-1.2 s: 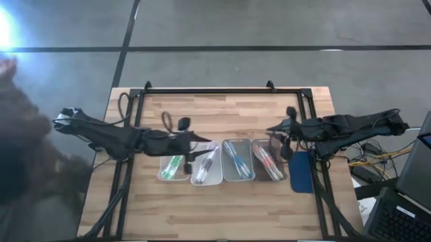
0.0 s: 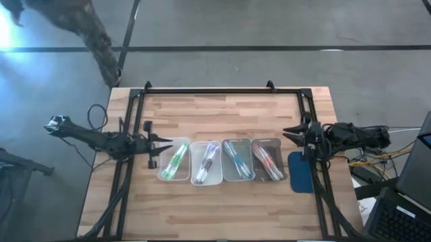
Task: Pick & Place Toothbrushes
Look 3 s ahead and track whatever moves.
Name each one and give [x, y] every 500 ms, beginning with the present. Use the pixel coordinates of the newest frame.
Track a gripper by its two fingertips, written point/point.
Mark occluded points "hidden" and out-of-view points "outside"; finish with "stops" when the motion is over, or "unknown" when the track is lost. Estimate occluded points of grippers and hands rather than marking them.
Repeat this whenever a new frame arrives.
robot's right gripper: [282, 134]/[283, 130] [282, 135]/[282, 130] [281, 136]/[282, 130] [278, 140]/[279, 132] [274, 143]/[275, 134] stops

